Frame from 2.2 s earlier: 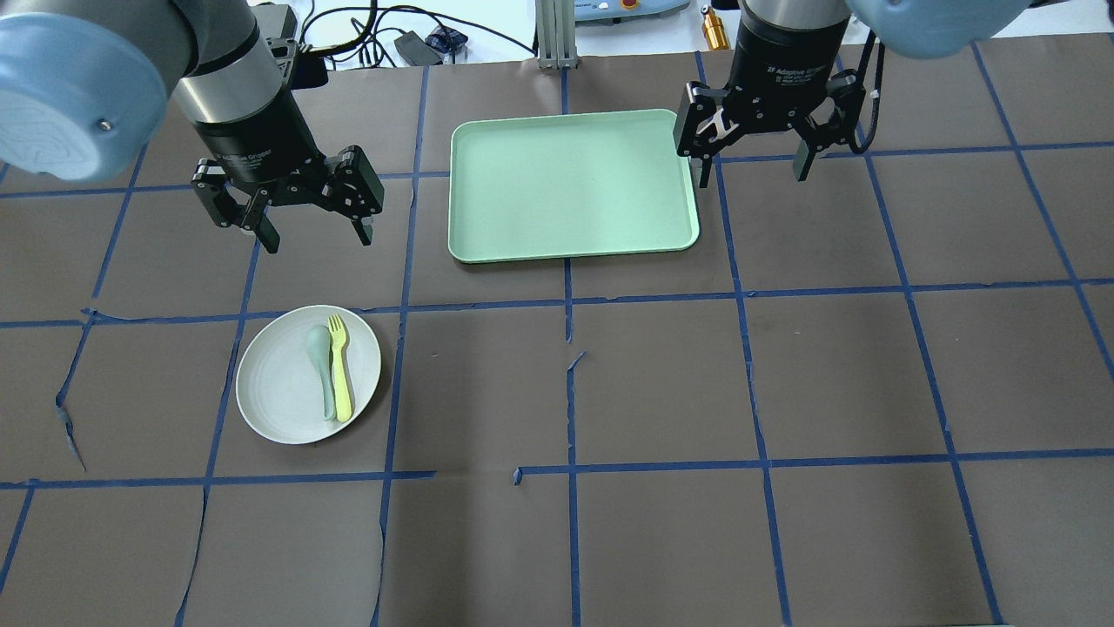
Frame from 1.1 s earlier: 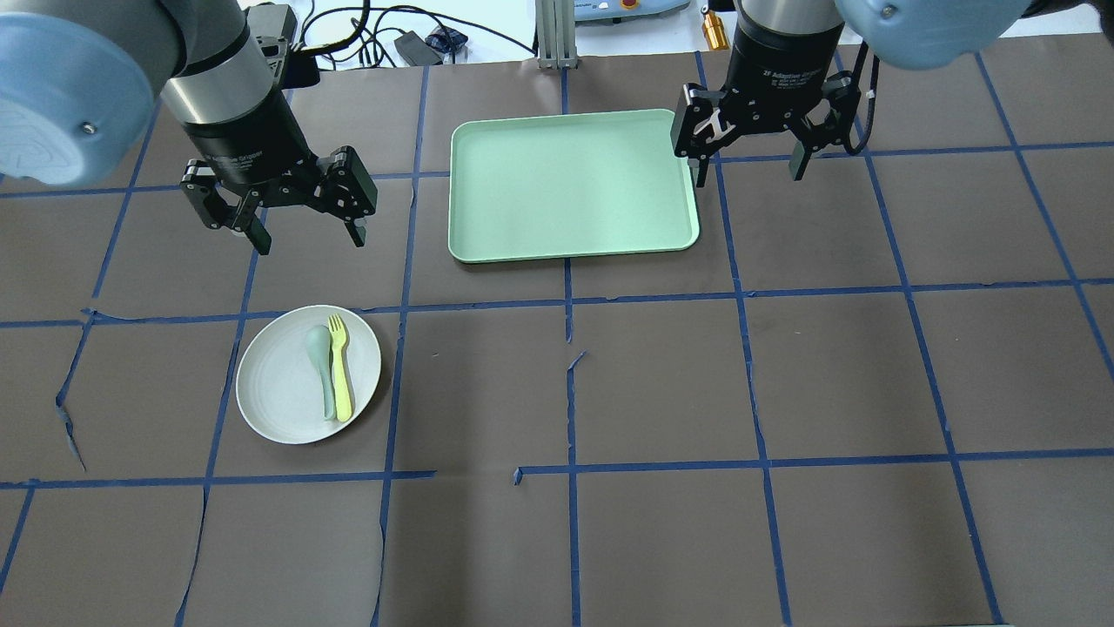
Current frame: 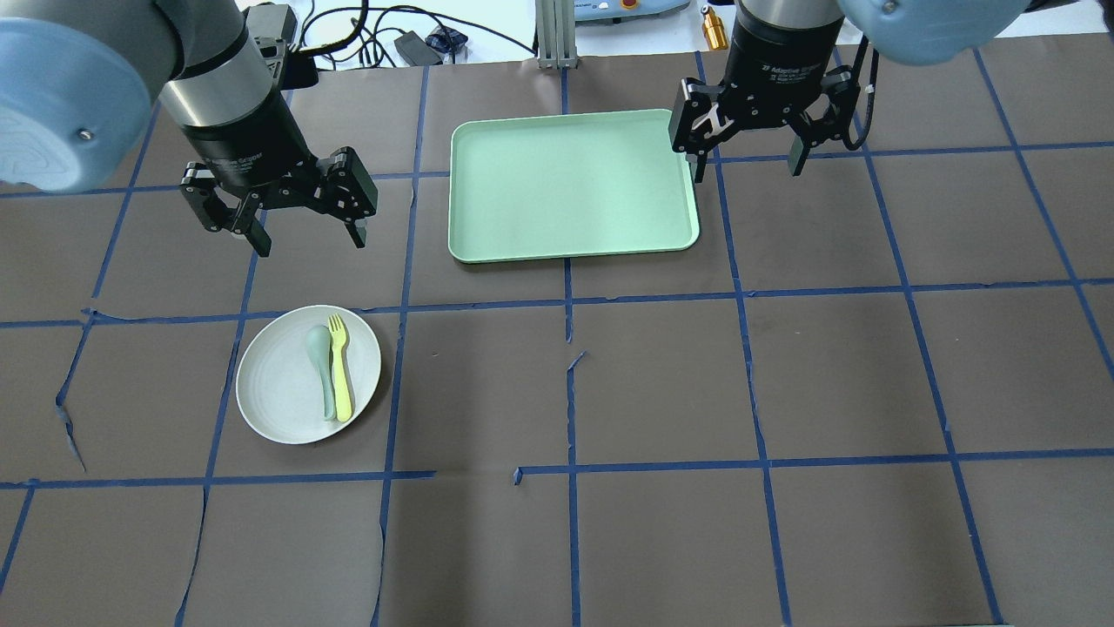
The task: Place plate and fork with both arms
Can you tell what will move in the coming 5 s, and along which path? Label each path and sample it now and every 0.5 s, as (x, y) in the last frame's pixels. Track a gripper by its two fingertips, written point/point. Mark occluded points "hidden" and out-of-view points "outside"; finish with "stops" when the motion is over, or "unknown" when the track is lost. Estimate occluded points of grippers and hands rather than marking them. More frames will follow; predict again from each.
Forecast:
white round plate: (308, 374) (308, 374) (308, 374) (308, 374) (308, 374) (312, 363) (352, 301) (402, 225) (502, 184) (546, 194) (561, 191)
yellow plastic fork: (339, 367) (339, 367) (339, 367) (339, 367) (339, 367) (344, 358) (381, 296) (427, 221) (523, 183) (566, 192) (579, 190)
pale green spoon: (322, 367) (322, 367) (322, 367) (322, 367) (322, 367) (325, 359) (362, 301) (409, 229) (507, 194) (549, 201) (562, 199)
robot's left gripper: (273, 252)/(360, 243) (195, 259)/(276, 247) (169, 323)/(234, 311) (210, 366)/(266, 356) (232, 383)/(276, 376) (251, 375)/(256, 375) (240, 328)/(243, 327) (324, 241)/(326, 241) (440, 196)/(442, 195) (488, 205)/(490, 205) (503, 202)/(504, 202)

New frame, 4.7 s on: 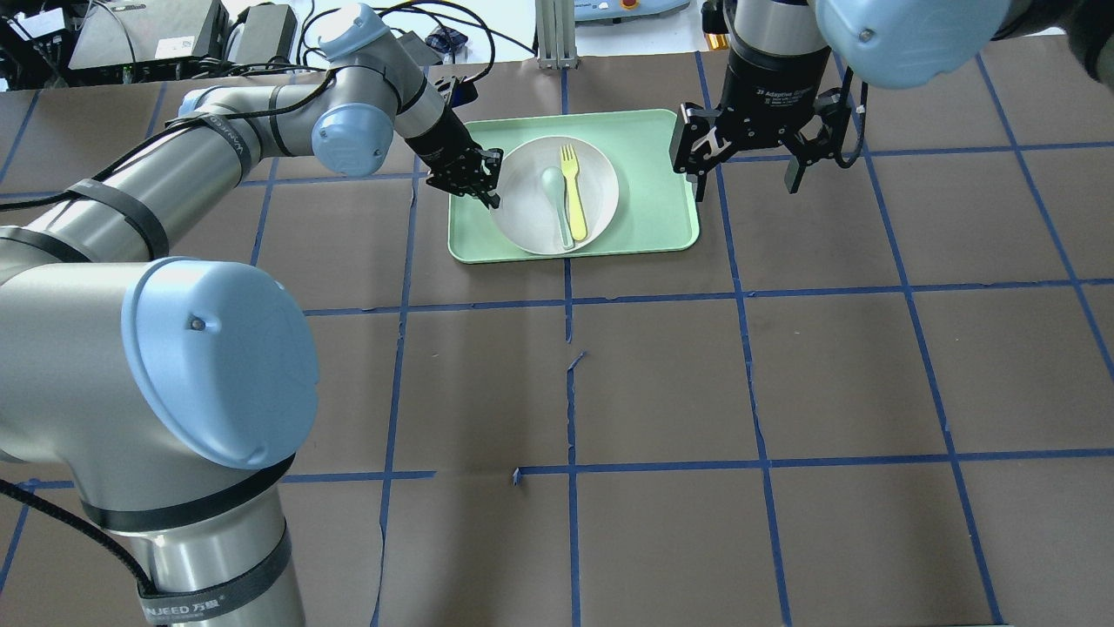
yellow plastic fork: (574, 193) (581, 189) (581, 188) (581, 188) (581, 188) (581, 188) (581, 188) (581, 188) (585, 183) (598, 168) (614, 155)
robot's left gripper: (494, 206)/(496, 206) (504, 195)/(507, 194) (443, 170)/(487, 158) (317, 185)/(376, 180) (284, 200)/(342, 197) (285, 206)/(343, 203) (286, 209)/(344, 206) (286, 210)/(344, 207) (285, 210)/(343, 207) (276, 208)/(335, 206) (271, 209)/(331, 208)
robot's right gripper: (702, 195)/(787, 188) (703, 195)/(788, 187) (683, 163)/(764, 158) (628, 146)/(674, 145) (598, 169)/(631, 167) (582, 185)/(609, 184) (583, 200)/(605, 198) (585, 206)/(605, 204) (585, 207)/(604, 205) (594, 201)/(600, 201) (619, 173)/(625, 172)

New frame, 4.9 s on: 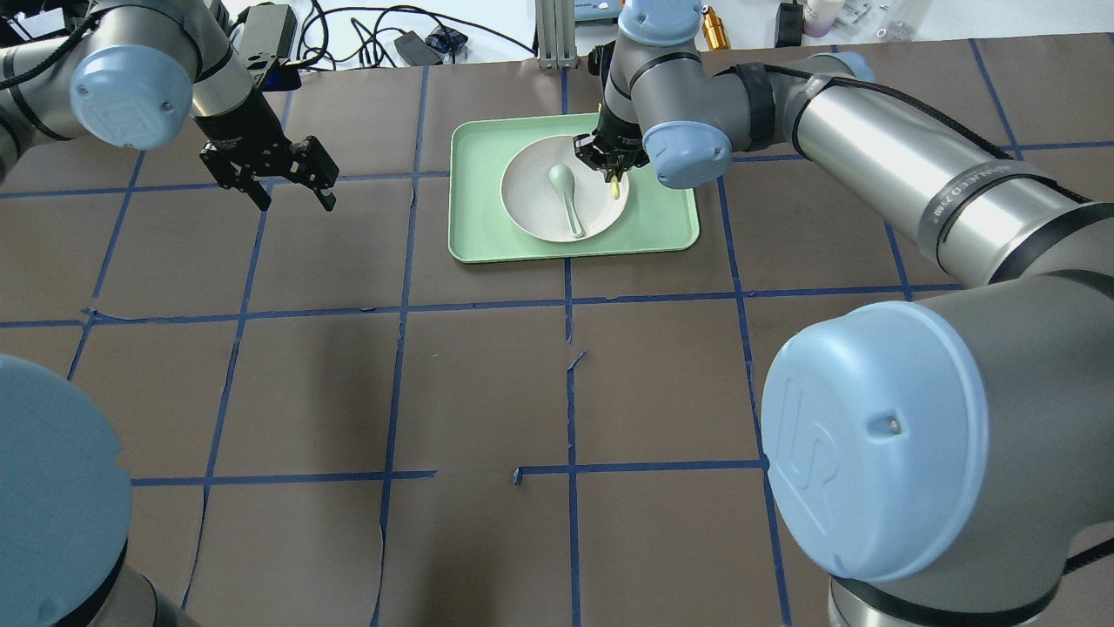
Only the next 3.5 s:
yellow plastic fork: (609, 155) (652, 152) (646, 176) stops
robot's left gripper: (270, 208)/(330, 208) (275, 209)/(335, 209) (277, 217)/(337, 217) (272, 206)/(334, 204) (251, 200)/(325, 198) (217, 217)/(302, 217) (212, 226)/(299, 225) (213, 225)/(300, 224)
robot's right gripper: (613, 175)/(619, 175) (659, 173)/(664, 172) (648, 188)/(670, 186) (653, 168)/(712, 161) (708, 161)/(782, 148) (726, 178)/(809, 164) (712, 183)/(797, 173) (714, 178)/(801, 169)

